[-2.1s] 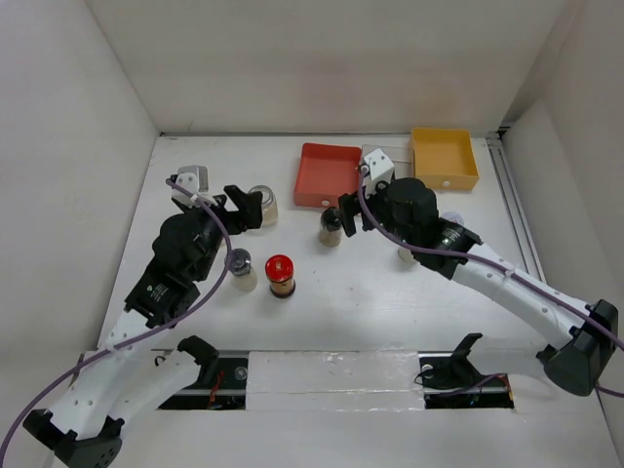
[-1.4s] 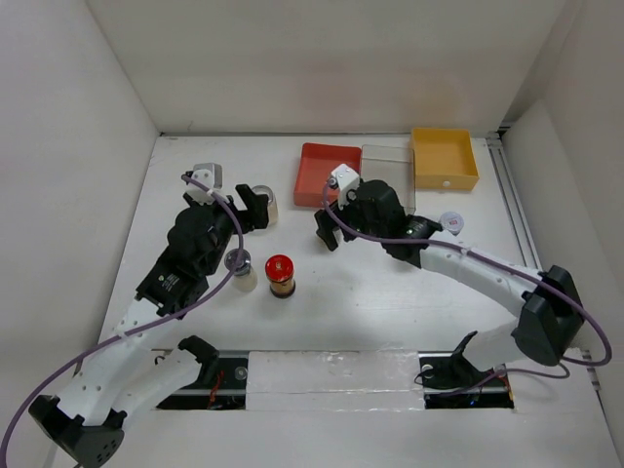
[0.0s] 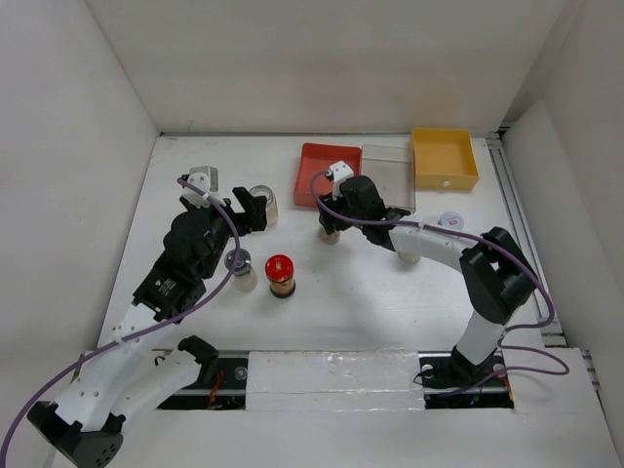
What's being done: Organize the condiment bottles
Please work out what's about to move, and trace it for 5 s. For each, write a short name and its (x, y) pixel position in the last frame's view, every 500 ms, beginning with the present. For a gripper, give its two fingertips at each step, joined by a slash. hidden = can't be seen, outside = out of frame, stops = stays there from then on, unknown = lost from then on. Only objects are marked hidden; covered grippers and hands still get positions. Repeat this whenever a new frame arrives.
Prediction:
black-capped brown spice bottle: (331, 227) (330, 224) (324, 199) (312, 142) (314, 156) (317, 161) stops
black-capped white powder bottle: (413, 243) (413, 243) (413, 243) (413, 243) (413, 243) (413, 243) (413, 243) (413, 243) (415, 234) (424, 196) (433, 159)
robot's right gripper: (320, 220)/(338, 210) (320, 219)/(337, 210) (311, 189)/(330, 179) (308, 144)/(326, 137) (307, 149)/(325, 142) (303, 158)/(328, 148) (358, 149)/(370, 146) (405, 221)/(439, 222) (408, 229)/(436, 232) (412, 219)/(435, 220) (432, 129)/(454, 133)

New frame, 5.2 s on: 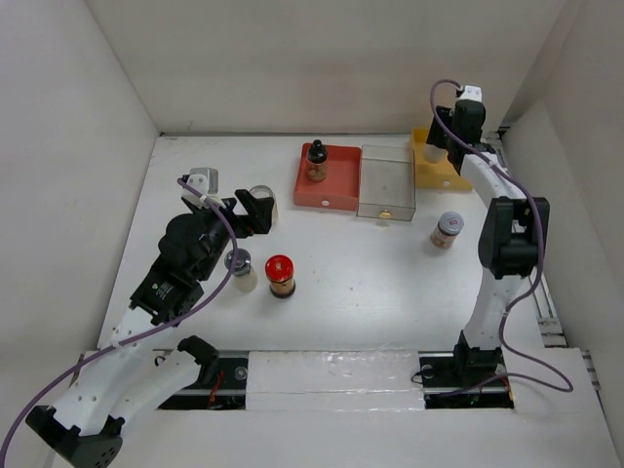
black-capped white powder bottle: (437, 142) (439, 173) (421, 187) (424, 175) stops
small white-lidded sauce jar: (447, 229) (447, 229) (447, 229) (447, 229) (447, 229) (447, 229) (447, 229) (447, 229) (450, 215) (455, 185) (457, 181)
yellow tray: (444, 159) (448, 175) (440, 194) stops
robot's right gripper: (432, 132)/(452, 135) (431, 168)/(452, 171) (414, 185)/(435, 187) (420, 162)/(441, 164) (414, 163)/(445, 166) (443, 212)/(477, 222) (433, 220)/(466, 226) (440, 219)/(465, 225) (448, 215)/(472, 221) (449, 168)/(472, 173) (452, 169)/(476, 175)

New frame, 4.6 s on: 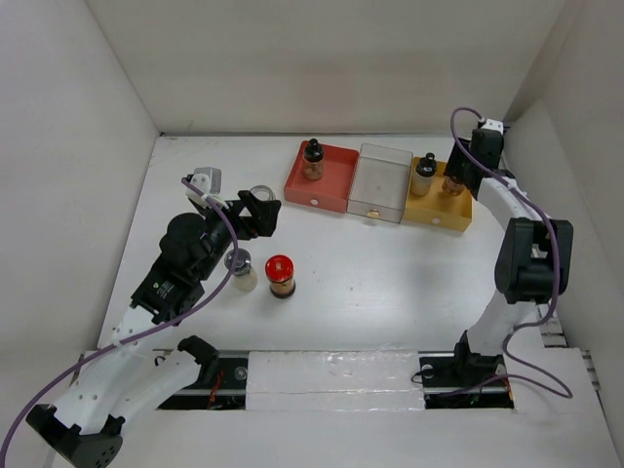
red-lidded dark sauce jar: (280, 276) (280, 276) (280, 276) (280, 276) (280, 276) (279, 273) (343, 195) (370, 169) (373, 159) stops
robot's left gripper: (244, 200)/(278, 201) (244, 200)/(278, 200) (231, 199)/(266, 195) (219, 199)/(255, 192) (220, 199)/(256, 192) (220, 199)/(257, 192) (222, 200)/(259, 193) (223, 200)/(259, 193) (224, 200)/(260, 193) (223, 200)/(259, 193) (178, 206)/(210, 187)
robot's right gripper: (453, 167)/(474, 173) (450, 164)/(479, 171) (365, 160)/(385, 152) (285, 278)/(295, 246) (273, 282)/(283, 250) (267, 278)/(275, 255) (329, 190)/(349, 174) (365, 154)/(386, 147) (362, 149)/(383, 143) (360, 136)/(387, 127) (251, 263)/(261, 231)

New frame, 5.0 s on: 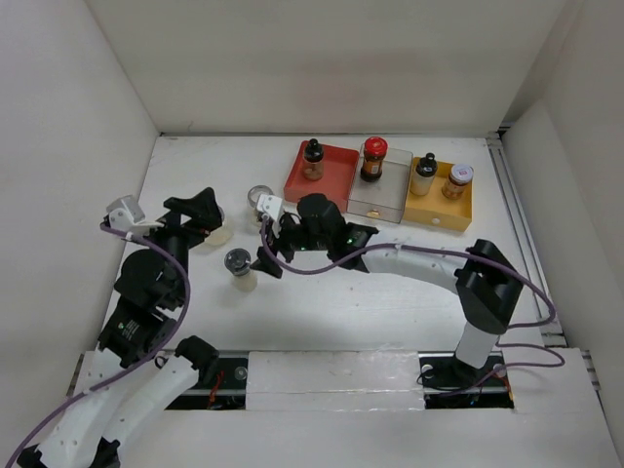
gray-capped glass shaker: (241, 269) (241, 269) (241, 267) (331, 171) (389, 175) (389, 189) stops
robot's left gripper: (178, 206)/(210, 187) (181, 207)/(214, 190) (186, 206)/(219, 189) (193, 205)/(226, 190) (194, 205)/(228, 190) (195, 204)/(229, 190) (197, 204)/(231, 190) (199, 203)/(227, 192) (199, 204)/(233, 192) stops
robot's right gripper: (251, 263)/(261, 231) (238, 282)/(244, 252) (227, 270)/(234, 249) (316, 168)/(334, 153) (373, 162)/(395, 156) (379, 178)/(399, 174) (377, 166)/(407, 160) (266, 214)/(285, 190) (254, 214)/(272, 192) (247, 207)/(263, 189) (248, 209)/(262, 194)

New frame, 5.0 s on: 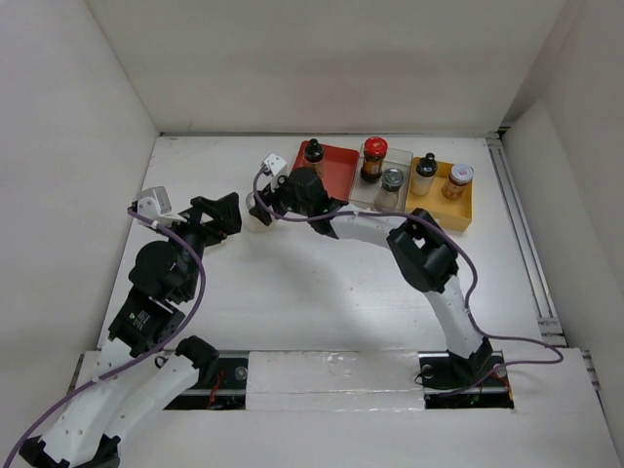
silver-rimmed glass jar: (259, 212) (304, 151) (323, 161) (332, 175) stops
wide round glass jar: (215, 226) (215, 226) (215, 226) (215, 226) (215, 226) (215, 226) (215, 226) (215, 226) (215, 226) (286, 223) (377, 189)
robot's left gripper: (202, 203)/(235, 192) (203, 203)/(237, 193) (203, 203)/(237, 193) (204, 203)/(238, 193) (194, 205)/(229, 191) (182, 206)/(216, 191) (189, 205)/(223, 192) (190, 205)/(224, 192) (191, 205)/(226, 192) stops
robot's right gripper: (249, 210)/(264, 194) (296, 149)/(315, 135) (323, 160)/(343, 151) (322, 175)/(345, 164) (283, 171)/(307, 152) (209, 235)/(222, 210) (203, 225)/(218, 201) (197, 224)/(213, 202) (203, 219)/(217, 202) (263, 222)/(278, 205) (363, 180)/(386, 171)

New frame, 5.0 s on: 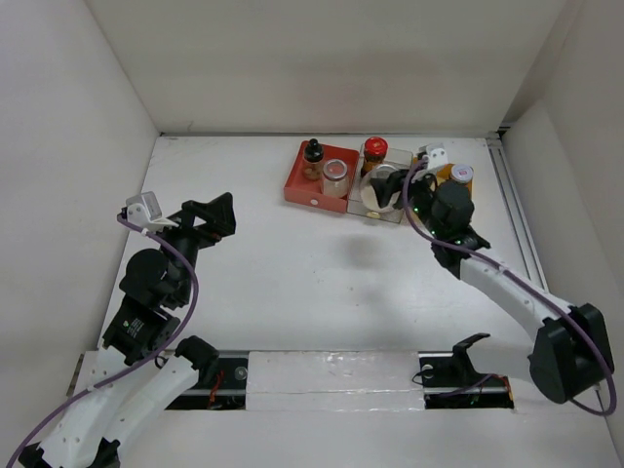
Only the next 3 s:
wide round glass jar: (380, 188) (433, 188) (445, 191) (433, 196) stops
robot's left gripper: (195, 204)/(229, 192) (198, 203)/(232, 192) (202, 203)/(237, 192) (205, 203)/(240, 193) stops
robot's right gripper: (370, 178)/(394, 171) (429, 172)/(455, 174) (439, 174)/(464, 179) (427, 181)/(450, 186) (429, 168)/(460, 177) (341, 207)/(368, 190) (340, 254)/(345, 250)

